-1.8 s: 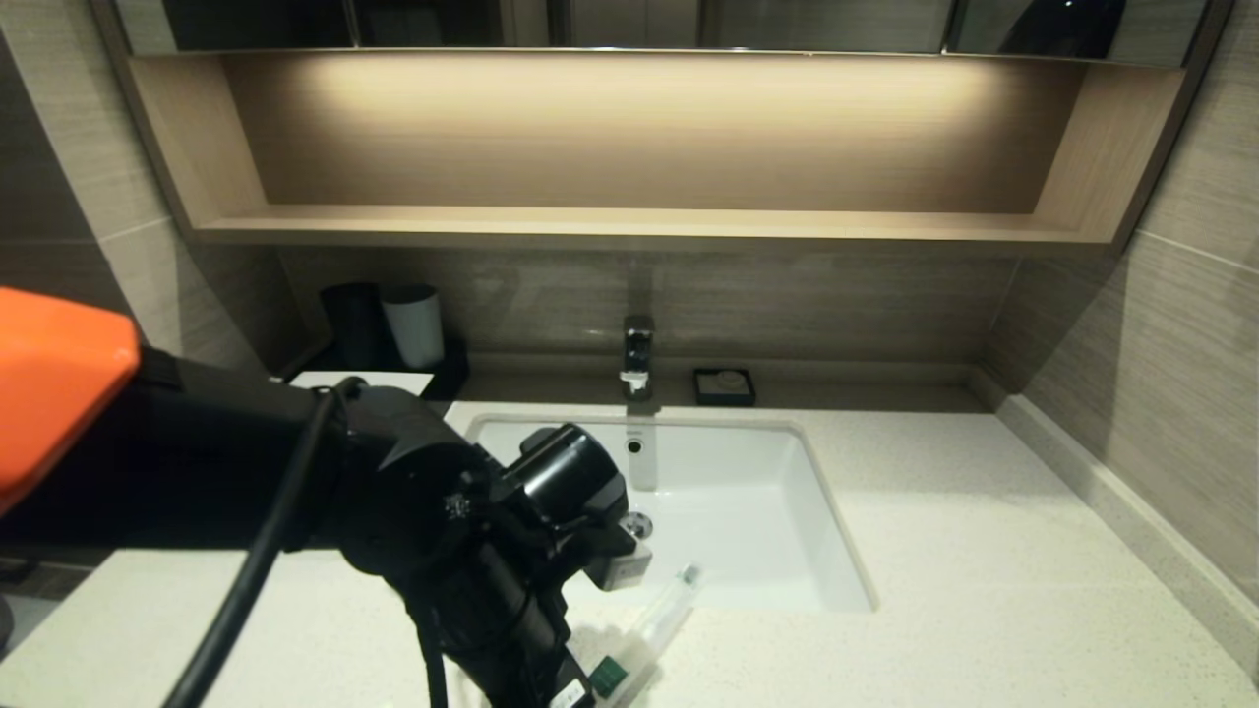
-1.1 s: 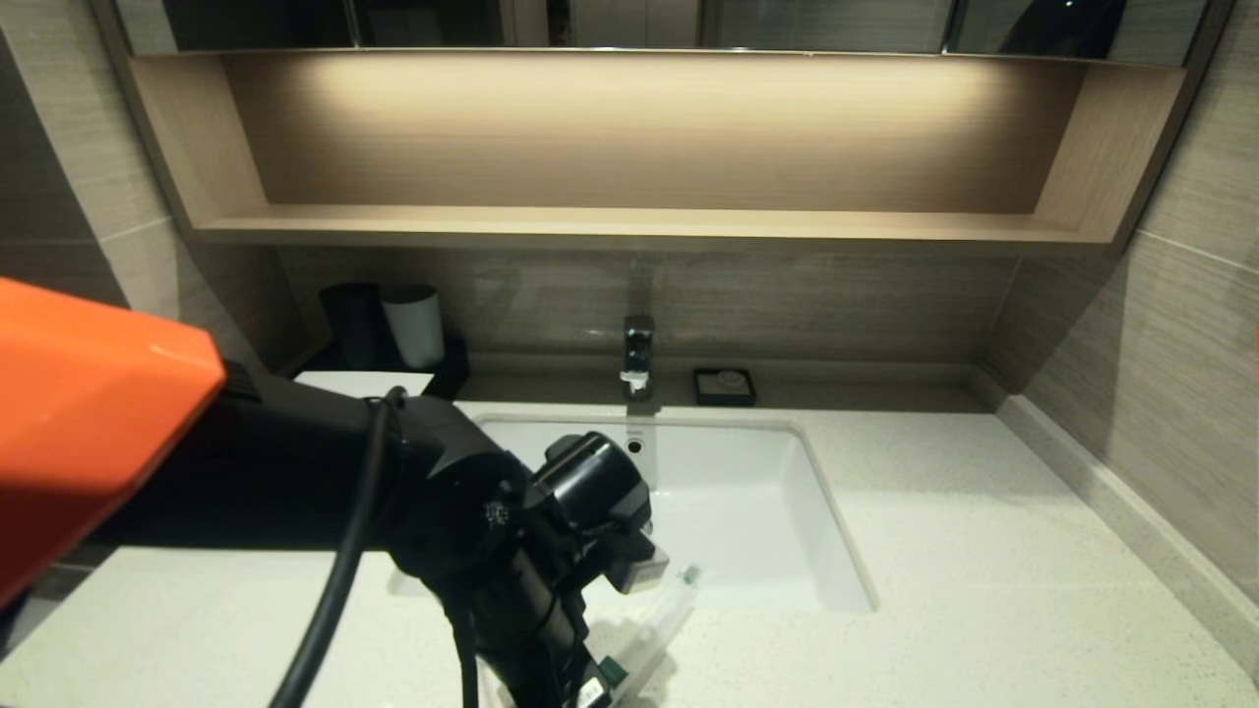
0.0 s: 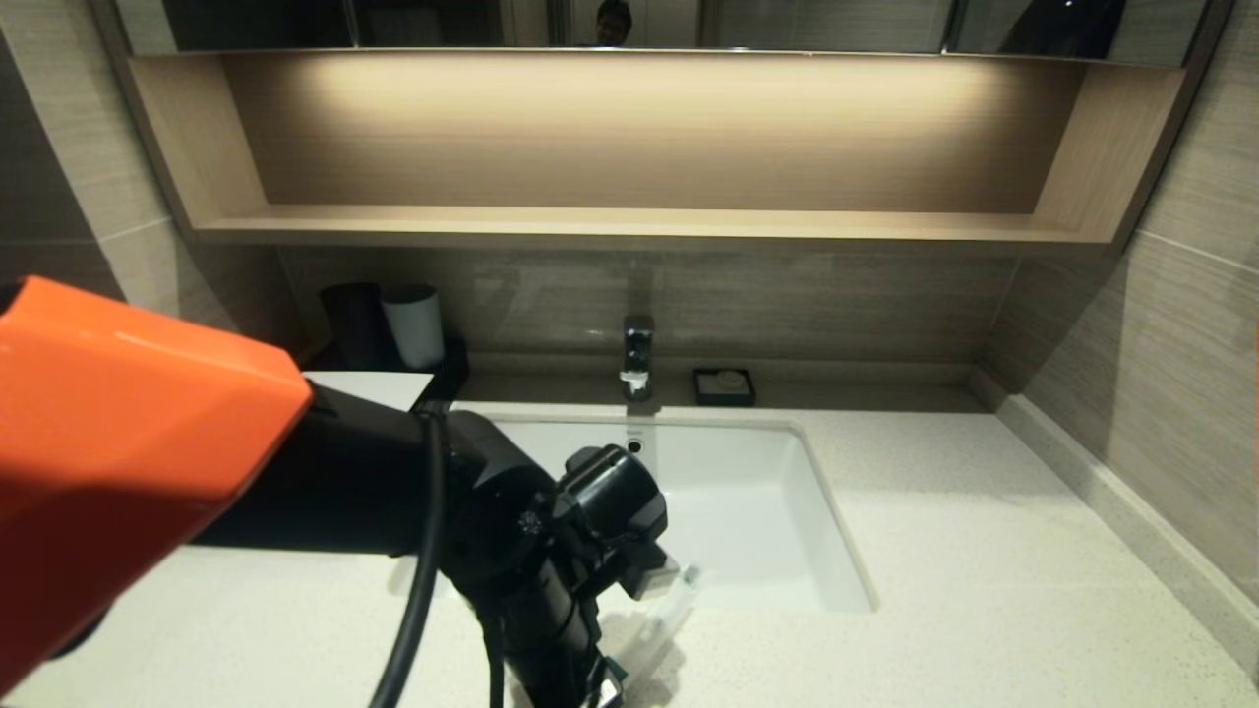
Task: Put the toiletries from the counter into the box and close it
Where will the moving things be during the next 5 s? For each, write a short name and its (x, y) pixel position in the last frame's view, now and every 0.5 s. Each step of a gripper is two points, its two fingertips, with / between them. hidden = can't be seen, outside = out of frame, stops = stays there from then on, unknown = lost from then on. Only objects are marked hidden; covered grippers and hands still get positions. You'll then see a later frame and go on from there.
toothbrush in translucent wrapper: (641, 647) (641, 647) (641, 647) (641, 647) (641, 647) (637, 647) (633, 641) (628, 631) (587, 567) (510, 510) (425, 481)
robot's left gripper: (547, 644)/outside (544, 641)/outside (544, 645)/outside (543, 645)/outside (543, 646)/outside (558, 667)/outside (570, 692)/(571, 695) (576, 670)/(577, 673) (543, 606)/(545, 608) (461, 546)/(462, 547) (385, 519)/(387, 520)

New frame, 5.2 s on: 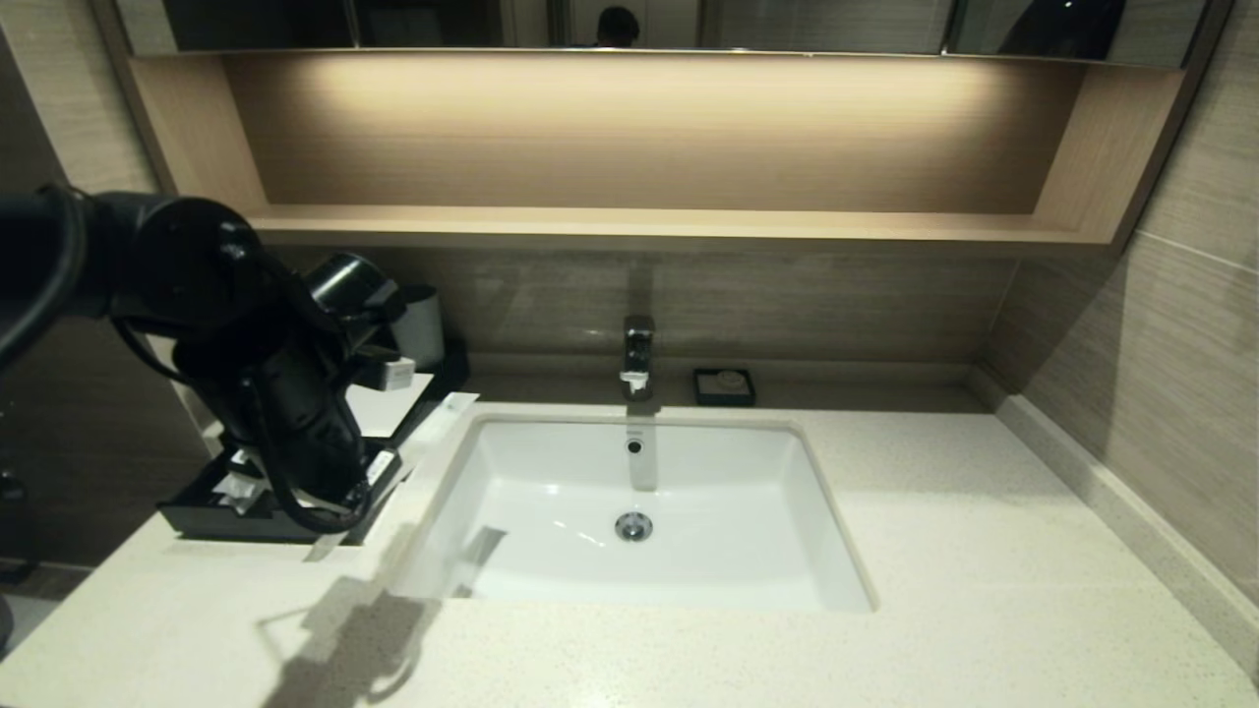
toothbrush in translucent wrapper: (391, 474) (315, 488) (238, 502) (185, 516) (186, 524) (205, 521) (229, 509) (246, 498) (257, 490) (263, 485) (267, 482)
robot's left gripper: (343, 515)/(346, 516) (224, 532)/(227, 532) (166, 553)/(169, 554) (113, 563)/(116, 563) (110, 579)/(113, 579) (143, 563)/(146, 563) (179, 547)/(182, 547) (211, 524)/(214, 524) (234, 510)/(237, 510) (248, 492)/(251, 492) (260, 478)/(262, 478)

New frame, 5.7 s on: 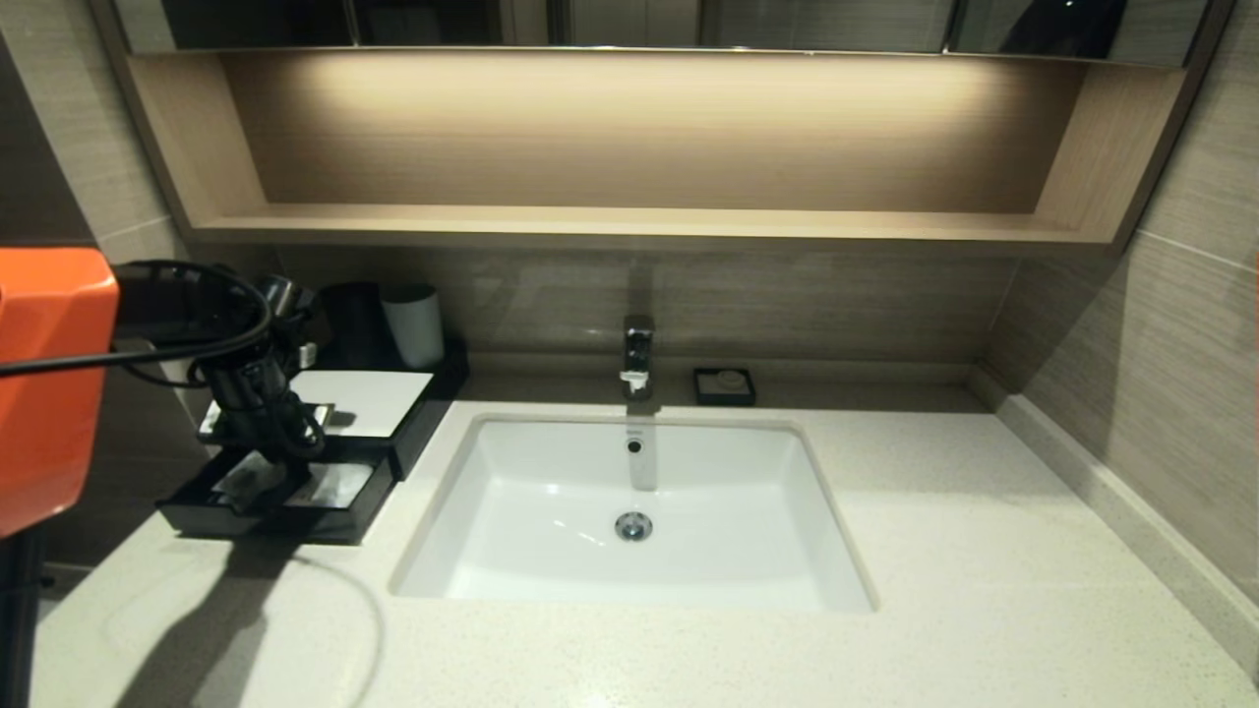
robot's left gripper: (275, 462)/(277, 462) (276, 464)/(278, 464) (253, 465)/(285, 468) (211, 450)/(292, 457) (152, 451)/(265, 459) (164, 514)/(247, 516) (211, 543)/(214, 543) (230, 547)/(233, 547) (232, 549)/(235, 549) (241, 546)/(244, 546) (248, 539)/(250, 539)

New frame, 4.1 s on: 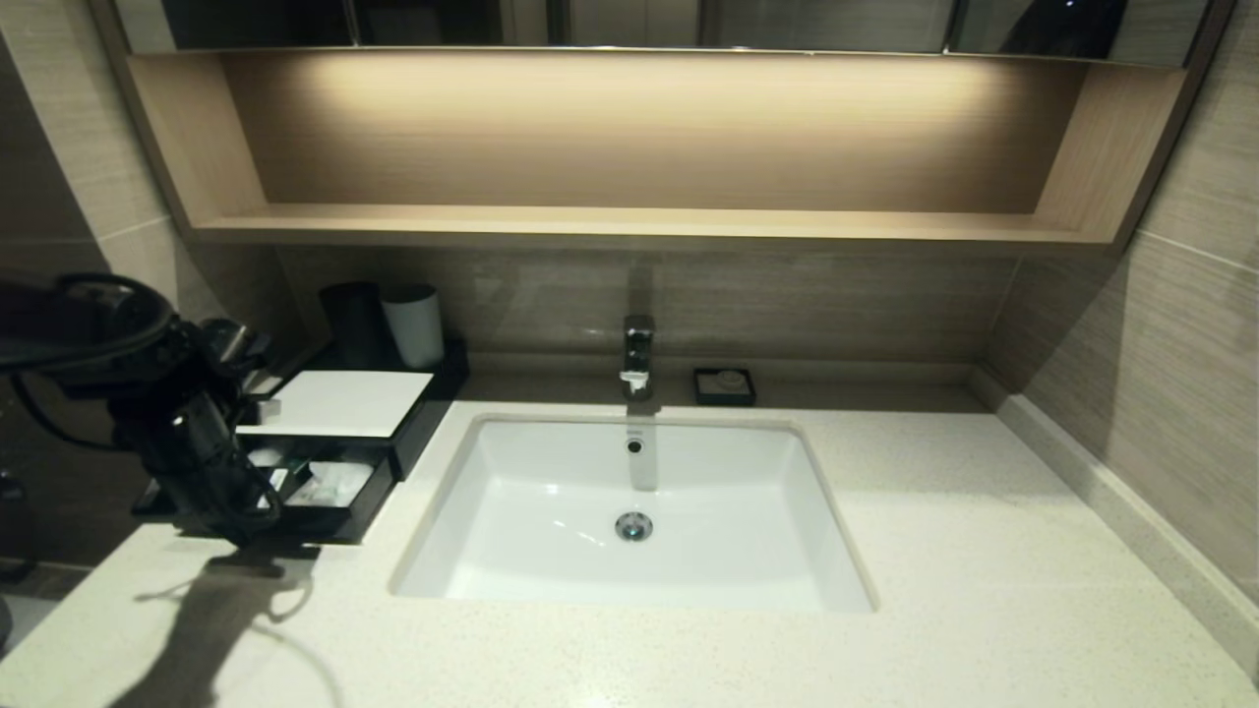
toothbrush in translucent wrapper: (273, 482) (273, 482) (276, 480) (285, 472) (295, 463) (304, 452) hidden hidden hidden hidden hidden
black box drawer: (287, 486) (287, 486) (289, 484) (297, 475) (306, 465) (316, 454) (323, 445) (329, 437) stops
robot's left gripper: (234, 547)/(237, 547) (242, 546)/(245, 546) (249, 538)/(251, 538) (261, 524)/(264, 524) (273, 515)/(275, 515) (280, 499)/(283, 498) (288, 484)/(291, 484) (293, 474)/(296, 473) (297, 466)/(299, 466) stops

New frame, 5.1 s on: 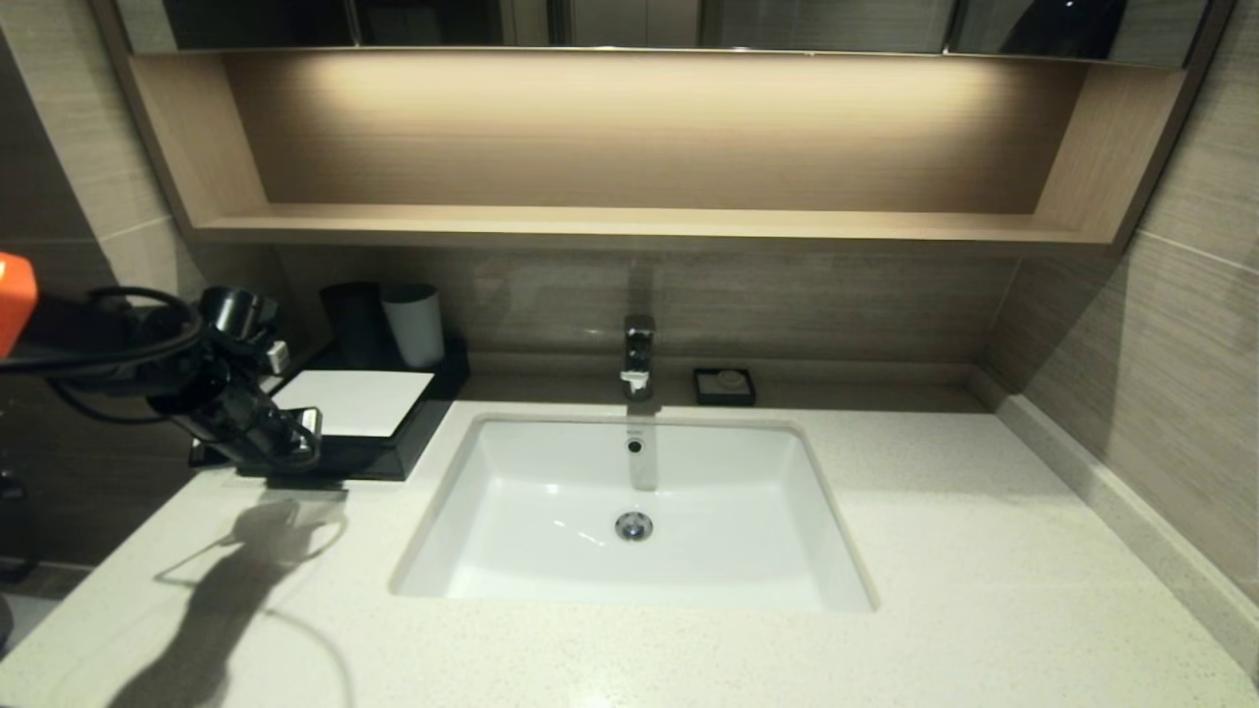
robot's left gripper: (283, 465)/(286, 465) (250, 478)/(253, 477) (213, 462)/(217, 462) (159, 499)/(164, 499) (22, 570)/(27, 570) outside outside outside outside outside outside

